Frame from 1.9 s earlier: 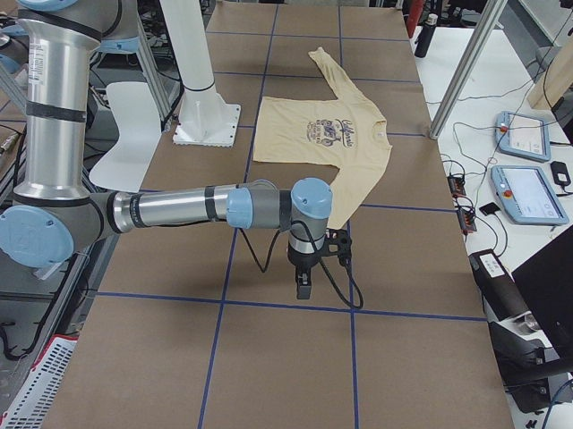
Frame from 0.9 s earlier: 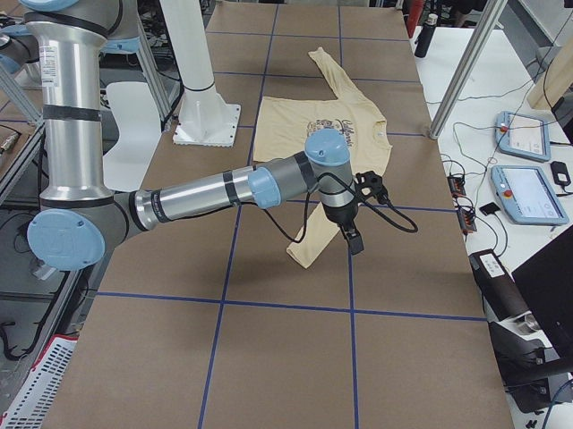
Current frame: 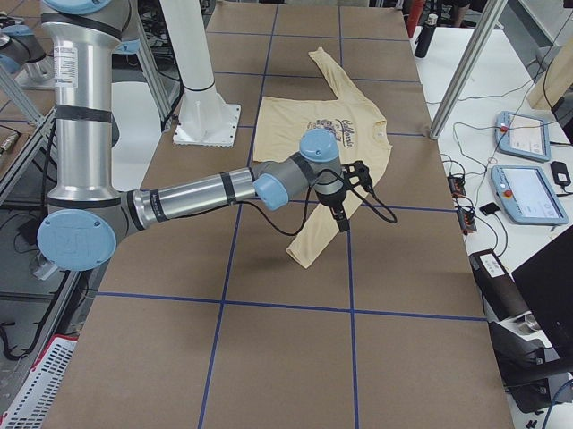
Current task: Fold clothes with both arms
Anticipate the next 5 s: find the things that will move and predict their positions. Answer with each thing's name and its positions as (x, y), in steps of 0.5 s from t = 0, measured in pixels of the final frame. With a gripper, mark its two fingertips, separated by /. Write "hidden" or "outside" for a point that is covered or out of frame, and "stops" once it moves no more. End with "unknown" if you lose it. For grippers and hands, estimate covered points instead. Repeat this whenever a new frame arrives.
yellow long-sleeve printed shirt: (332, 146) (332, 146) (332, 146) (332, 146) (332, 146) (332, 146) (332, 146) (332, 145) (332, 142) (331, 138) (329, 132)
robot's right gripper: (333, 205)/(343, 229) (313, 218)/(319, 241) (309, 238)/(315, 259) (307, 247)/(312, 264) (305, 252)/(309, 267) (304, 256)/(308, 269) (306, 261)/(307, 264) (310, 250)/(310, 250) (328, 203)/(328, 203) (350, 140)/(350, 140) (359, 97)/(359, 97)

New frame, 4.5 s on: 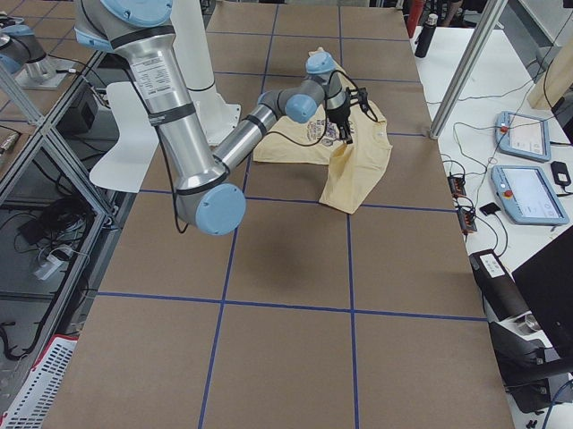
yellow long-sleeve printed shirt: (331, 139) (329, 132) (327, 130) stops
robot's left gripper: outside outside outside outside outside outside (339, 12)/(332, 19) (335, 27)/(330, 35) (329, 38)/(325, 45) (325, 45)/(321, 50) (323, 49)/(320, 53)
robot's right gripper: (350, 142)/(350, 142) (358, 98)/(358, 98) (355, 72)/(355, 72) (351, 61)/(349, 66) (351, 43)/(346, 55) (348, 64)/(347, 78) (340, 108)/(344, 124) (332, 152)/(339, 172) (324, 181)/(330, 203) stops

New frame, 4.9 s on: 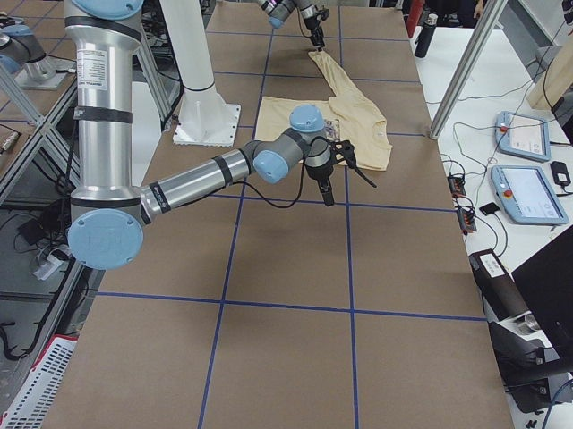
robot's left gripper: (323, 48)/(320, 52) (322, 50)/(320, 53) (321, 52)/(321, 52) (323, 54)/(323, 54) (339, 54)/(339, 54) (349, 71)/(349, 71) (360, 114)/(360, 114) (353, 132)/(356, 135) (346, 125)/(353, 136) (330, 99)/(332, 109) (304, 76)/(302, 84)
robot's right gripper: (324, 183)/(330, 204) (324, 183)/(330, 204) (324, 183)/(330, 204) (325, 182)/(331, 204) (325, 182)/(331, 204) (325, 182)/(331, 203) (325, 182)/(331, 203) (327, 180)/(333, 202) (333, 172)/(339, 194) (329, 143)/(331, 164) (294, 128)/(293, 146)

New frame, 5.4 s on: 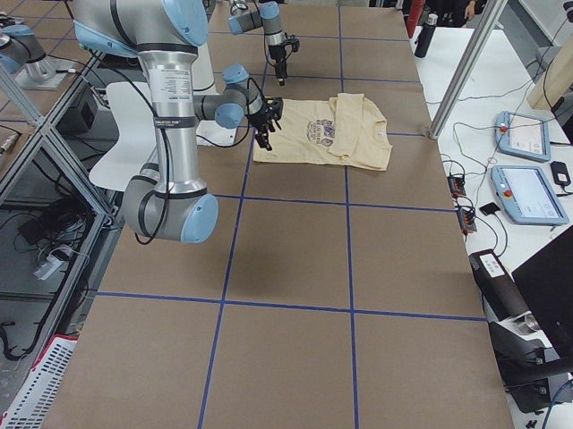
robot's left gripper: (286, 80)/(283, 87) (269, 88)/(268, 96) (264, 96)/(263, 100) stops
robot's right gripper: (273, 133)/(271, 150) (268, 135)/(265, 151) (267, 135)/(265, 151) (267, 135)/(265, 151) (267, 135)/(264, 151) (267, 138)/(265, 154) (262, 144)/(260, 159) (260, 154)/(258, 163) (259, 156)/(259, 160) stops

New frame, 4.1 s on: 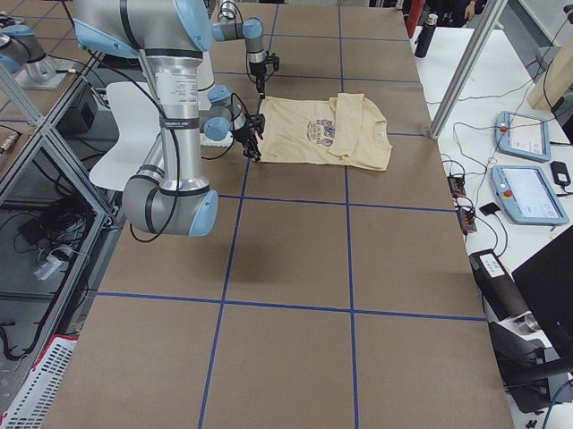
yellow long-sleeve printed shirt: (322, 131) (322, 130) (322, 128) (321, 127) (312, 128) (303, 128) (298, 129) (303, 129) (304, 130) stops
robot's left gripper: (263, 99)/(263, 100) (263, 99)/(263, 100) (263, 99)/(263, 99) (258, 84)/(258, 84) (237, 56)/(237, 56) (241, 66)/(240, 66) (278, 81)/(278, 82) (301, 71)/(301, 71) (315, 77)/(315, 78) (323, 90)/(323, 90) (325, 84)/(324, 90)
robot's right gripper: (259, 157)/(259, 161) (259, 157)/(259, 161) (258, 157)/(258, 157) (256, 139)/(256, 140) (227, 112)/(227, 112) (241, 119)/(241, 119) (290, 130)/(290, 130) (316, 129)/(316, 129) (323, 137)/(323, 137) (328, 150)/(328, 151) (333, 143)/(333, 150)

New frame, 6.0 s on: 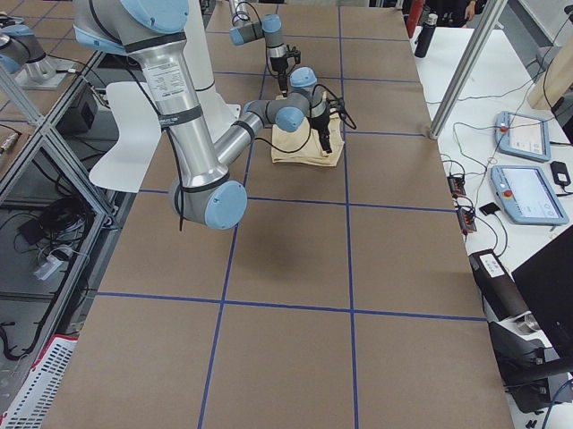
yellow long-sleeve printed shirt: (307, 131) (307, 131) (307, 131) (306, 130) (315, 123) (335, 112) (348, 104) stops
robot's left gripper: (287, 91)/(286, 98) (282, 97)/(282, 102) (281, 99)/(280, 102) (282, 99)/(282, 100) (315, 85)/(315, 85) (372, 78)/(372, 78) (388, 71)/(387, 77) (371, 57)/(367, 68) (365, 54)/(361, 65) stops
robot's right gripper: (327, 136)/(329, 152) (328, 136)/(330, 153) (328, 137)/(330, 153) (328, 138)/(330, 154) (328, 139)/(329, 155) (328, 137)/(329, 154) (328, 135)/(330, 151) (336, 115)/(334, 131) (329, 109)/(325, 122) (324, 116)/(322, 121) (323, 119)/(323, 122)

